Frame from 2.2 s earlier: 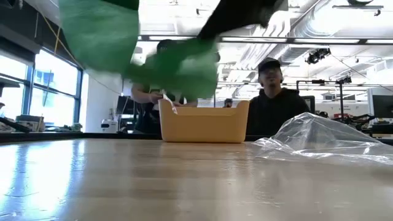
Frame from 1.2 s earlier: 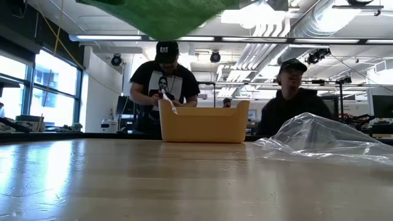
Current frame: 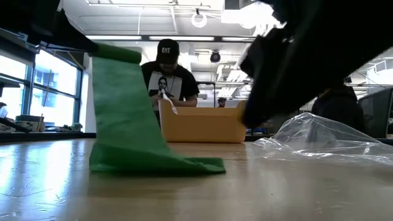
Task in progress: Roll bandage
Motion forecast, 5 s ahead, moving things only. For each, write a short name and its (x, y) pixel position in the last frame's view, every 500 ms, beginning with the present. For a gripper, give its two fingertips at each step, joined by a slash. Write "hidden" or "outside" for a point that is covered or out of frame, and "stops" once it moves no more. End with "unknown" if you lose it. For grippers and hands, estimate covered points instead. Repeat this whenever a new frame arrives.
green bandage: (130, 117) (128, 104) (123, 96) (119, 88) (117, 84) (118, 83) (122, 83) (126, 83) (129, 84) (127, 85) (138, 85)
robot's left gripper: (100, 48)/(100, 48) (94, 26)/(94, 26) outside outside outside outside outside outside outside outside outside
robot's right gripper: (267, 107)/(241, 121) outside outside outside outside outside outside outside outside outside outside

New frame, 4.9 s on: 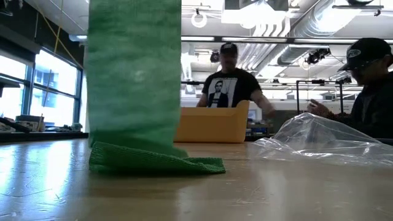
green bandage: (136, 85) (141, 85) (141, 85) (138, 85) (134, 85) (126, 87) (128, 87) (127, 86) (132, 86) (140, 86) (141, 86)

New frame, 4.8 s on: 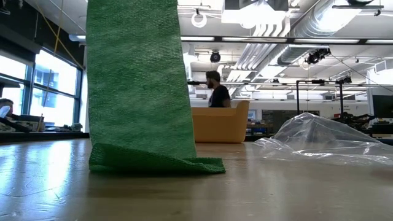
green bandage: (140, 86) (141, 86) (141, 86) (135, 90) (150, 91) (159, 86) (147, 83) (144, 85) (146, 84) (148, 83) (150, 83)

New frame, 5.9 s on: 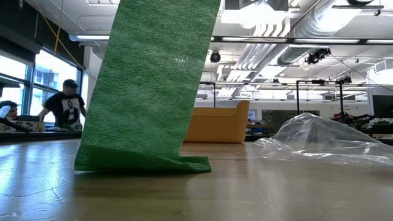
green bandage: (152, 83) (161, 85) (169, 86) (178, 87) (170, 84) (160, 85) (152, 85) (150, 82) (149, 79) (152, 85) (153, 90)

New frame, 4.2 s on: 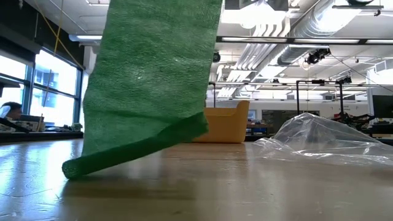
green bandage: (149, 77) (154, 90) (152, 90) (156, 91) (168, 91) (179, 91) (165, 93) (153, 92) (154, 89) (158, 86) (141, 84)

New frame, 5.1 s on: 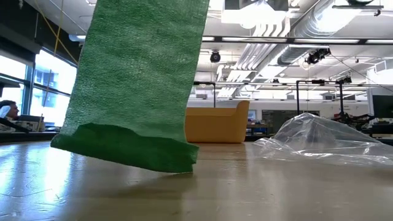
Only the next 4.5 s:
green bandage: (136, 83) (139, 83) (162, 77) (165, 70) (147, 65) (174, 68) (182, 70) (191, 56) (183, 38) (188, 49)

